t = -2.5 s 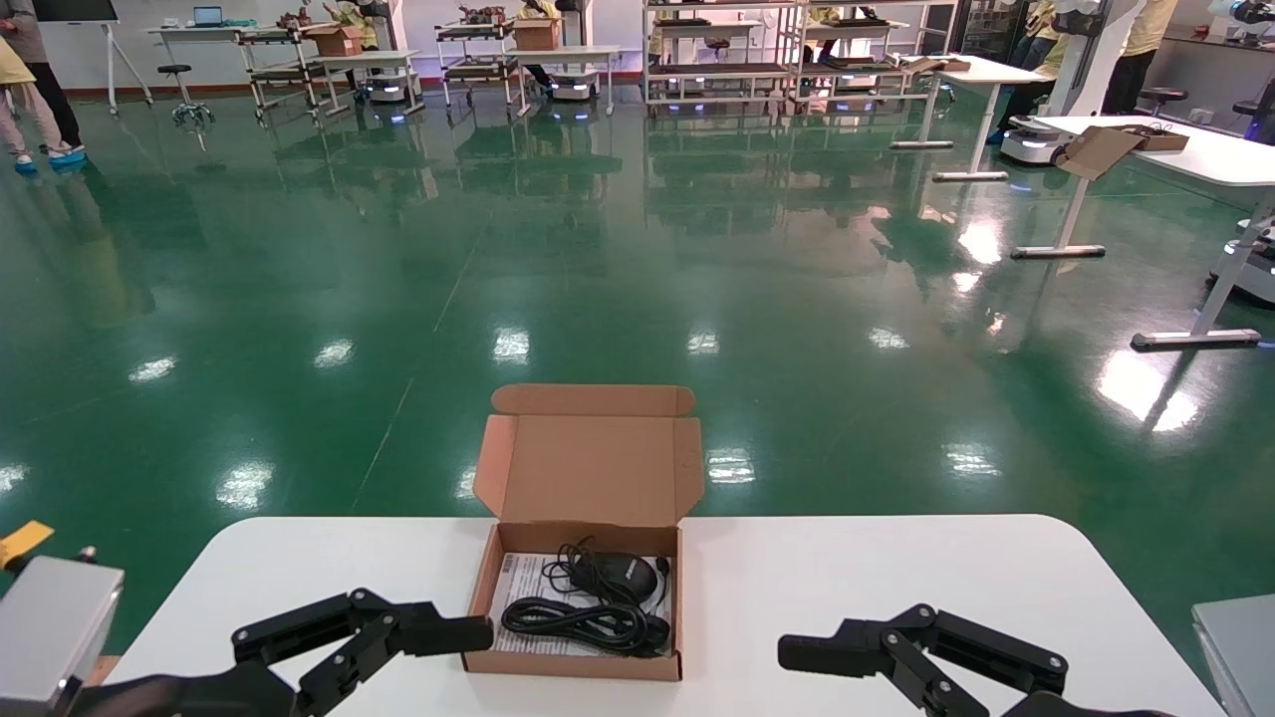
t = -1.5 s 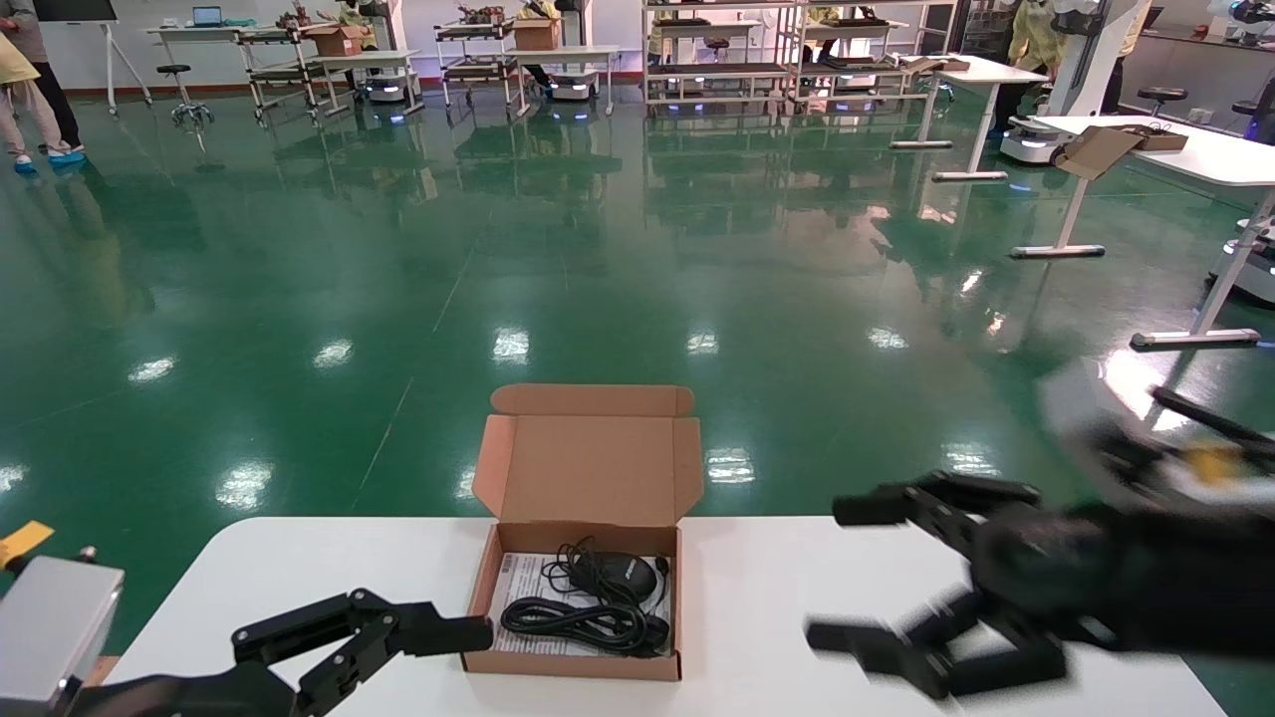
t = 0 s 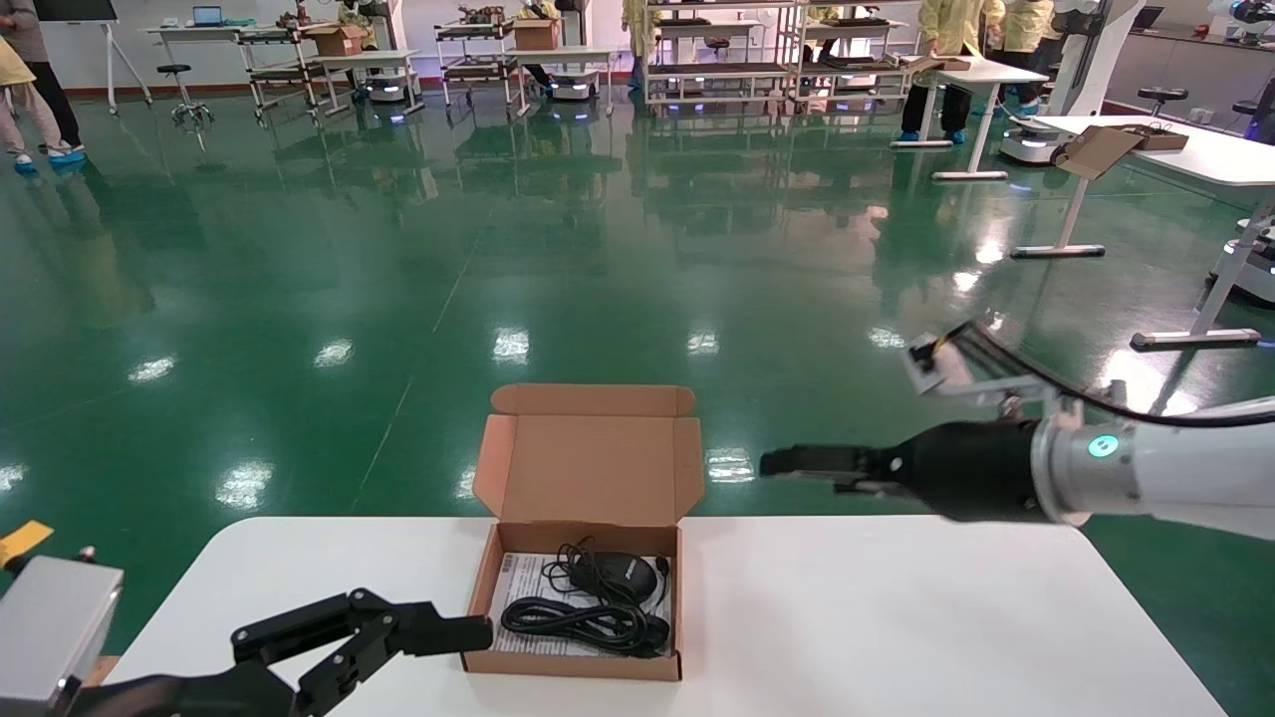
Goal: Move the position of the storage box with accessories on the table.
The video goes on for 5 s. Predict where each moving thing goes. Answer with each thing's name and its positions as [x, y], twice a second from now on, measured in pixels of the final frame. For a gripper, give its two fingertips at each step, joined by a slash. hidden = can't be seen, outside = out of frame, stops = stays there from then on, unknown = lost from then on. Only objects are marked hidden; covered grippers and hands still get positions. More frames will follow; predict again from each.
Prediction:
open cardboard box with accessories: [584, 542] [584, 542] [584, 542] [584, 542] [584, 542] [584, 542] [584, 542] [584, 542] [579, 547] [561, 568] [598, 540]
robot's right gripper: [778, 477]/[835, 485] [737, 510]/[797, 516] [688, 537]/[749, 540] [673, 587]/[735, 588] [678, 601]/[741, 602] [664, 614]/[728, 613] [665, 615]/[728, 612] [669, 612]/[721, 609] [671, 616]/[698, 614] [680, 616]/[687, 615] [706, 566]/[709, 565]

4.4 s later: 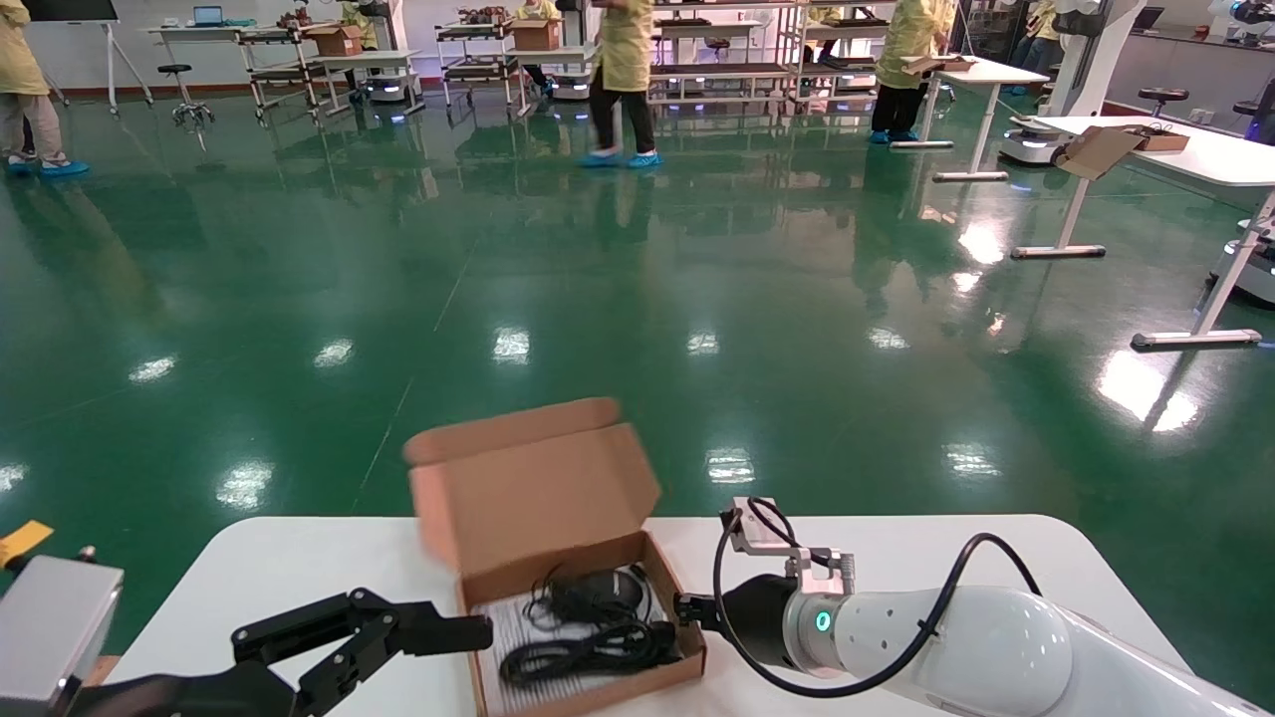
open cardboard box with accessories: [558, 570] [572, 560] [706, 461] [855, 382] [1036, 405] [1077, 522] [1044, 570] [1027, 560] stops
robot's right gripper: [677, 618]/[687, 617] [696, 581]/[700, 580] [791, 493]/[794, 493] [994, 405]/[998, 405] [1205, 447]/[1210, 447] [1251, 574]/[1257, 574] [1193, 629]/[1198, 629] [1169, 619]/[1174, 618] [1171, 614]/[1176, 614] [1170, 604]/[1185, 603] [1163, 526]/[1210, 526]

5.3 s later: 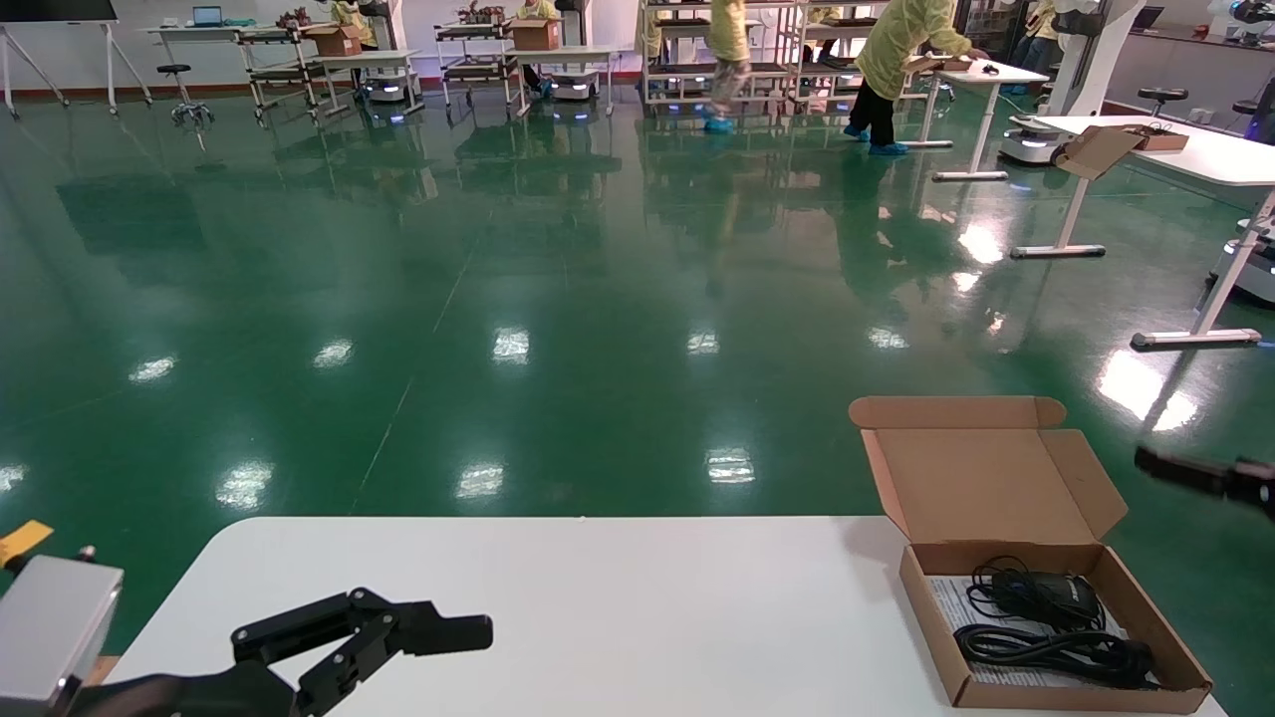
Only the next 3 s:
robot's right gripper: [1145, 464]/[1211, 469] [1062, 363]/[1123, 381] [1020, 359]/[1076, 377] [921, 411]/[965, 409] [850, 492]/[884, 456] [813, 649]/[831, 544] outside/[802, 707]

